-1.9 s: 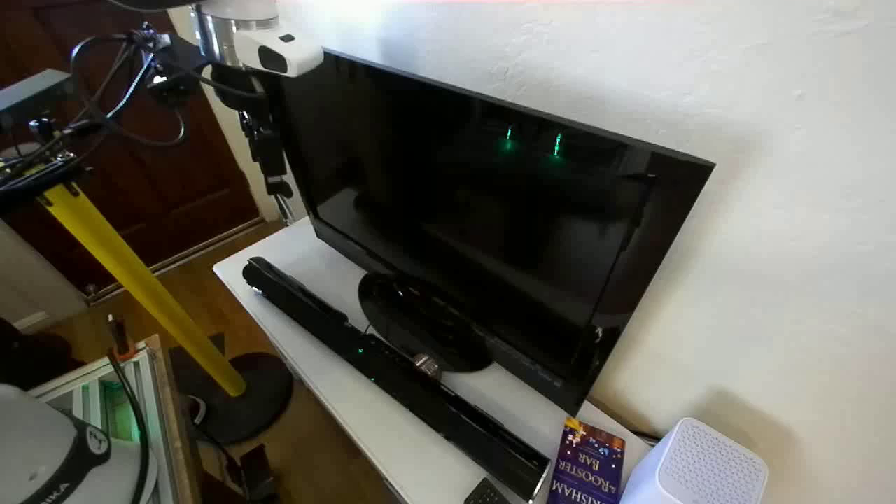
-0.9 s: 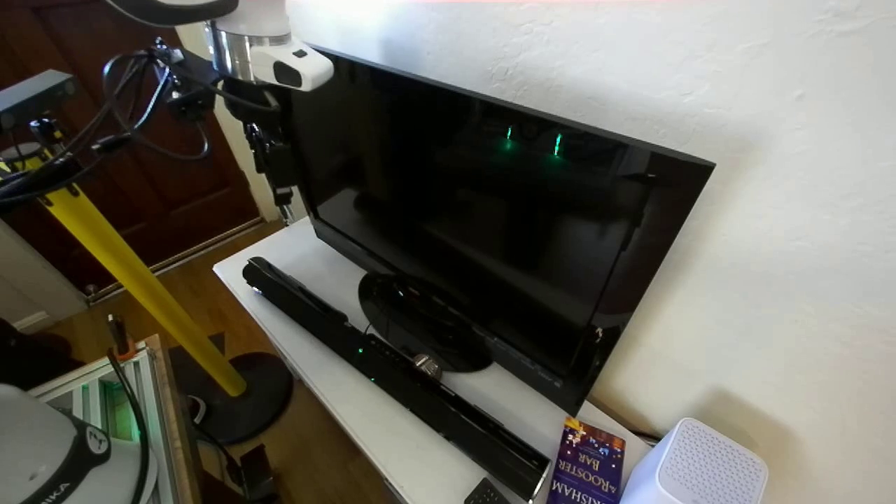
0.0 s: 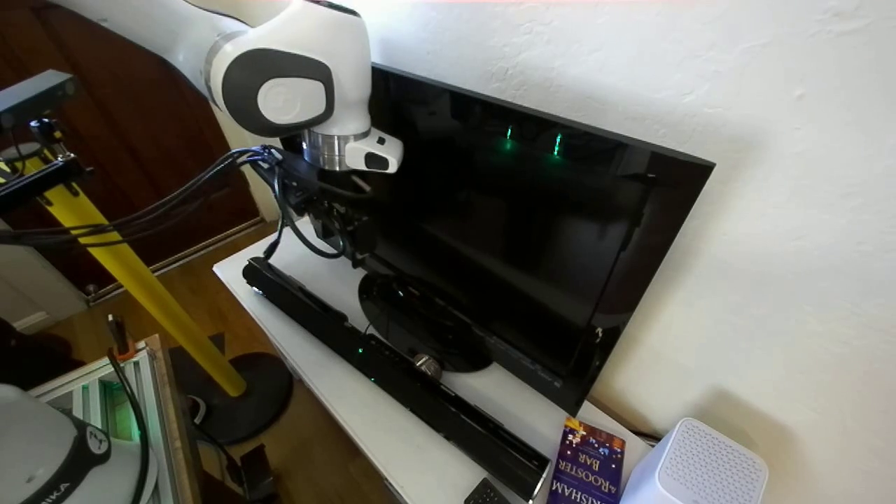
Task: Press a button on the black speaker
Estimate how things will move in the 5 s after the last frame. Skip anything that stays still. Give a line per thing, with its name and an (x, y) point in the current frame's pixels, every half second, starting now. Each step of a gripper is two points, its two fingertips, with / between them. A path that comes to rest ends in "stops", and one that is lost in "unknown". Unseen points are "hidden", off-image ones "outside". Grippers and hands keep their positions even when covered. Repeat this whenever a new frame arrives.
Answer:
gripper: (358, 265)/(331, 239) (377, 300)/(352, 268) (371, 333)/(344, 298) (371, 326)/(341, 296) (373, 319)/(355, 304) (373, 314)/(371, 313) (376, 319)/(375, 319) (378, 320)/(378, 320) (376, 332)/(376, 332) stops

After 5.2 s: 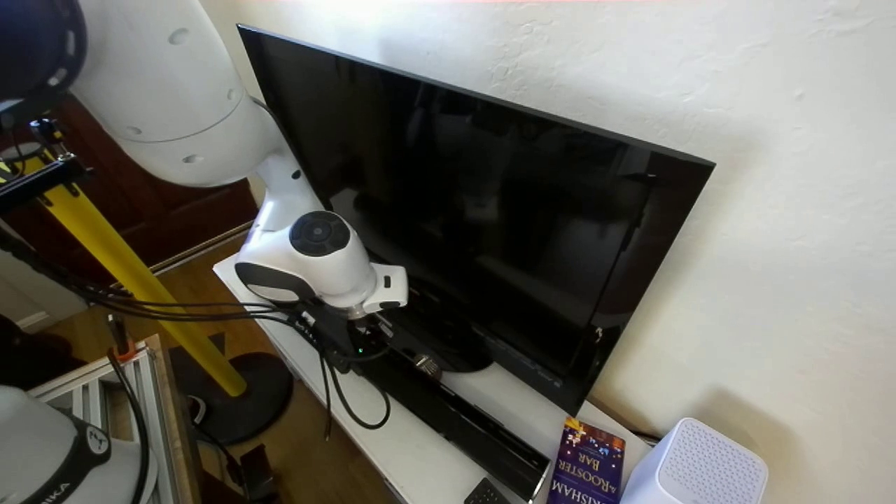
gripper: (378, 335)/(377, 335) (378, 336)/(378, 336) (381, 327)/(381, 326) (381, 335)/(381, 335) (378, 335)/(378, 334) (377, 338)/(377, 338) (377, 332)/(377, 331) (381, 329)/(379, 328) (377, 346)/(355, 333) (393, 300)/(354, 280) (362, 268)/(326, 246)

